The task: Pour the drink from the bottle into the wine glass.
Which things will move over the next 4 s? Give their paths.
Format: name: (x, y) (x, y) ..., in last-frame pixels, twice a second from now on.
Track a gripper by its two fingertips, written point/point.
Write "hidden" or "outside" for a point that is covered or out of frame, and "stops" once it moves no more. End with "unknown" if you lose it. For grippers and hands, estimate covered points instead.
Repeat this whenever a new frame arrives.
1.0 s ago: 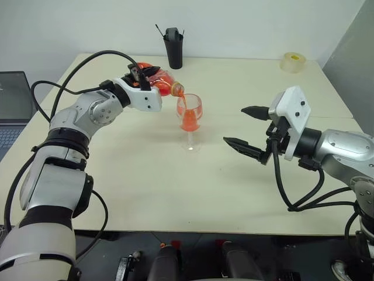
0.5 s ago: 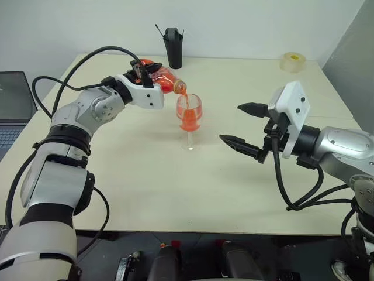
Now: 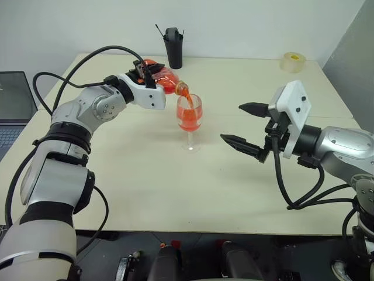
plastic bottle of red drink: (158, 76) (158, 76) (158, 75) (150, 71) (105, 113) (112, 123) (106, 125) stops
left gripper: (165, 65)/(158, 83) (165, 64)/(158, 82) (164, 62)/(157, 81) (140, 66)/(155, 77) (94, 114)/(114, 114) (101, 121)/(122, 121) (95, 124)/(121, 122) (93, 115)/(122, 115) (100, 85)/(123, 101)
right gripper: (238, 107)/(220, 135) (238, 107)/(220, 135) (236, 108)/(219, 137) (237, 104)/(218, 132) (230, 101)/(212, 128) (228, 102)/(210, 129) (228, 102)/(211, 129) (228, 102)/(212, 129) (236, 102)/(222, 130)

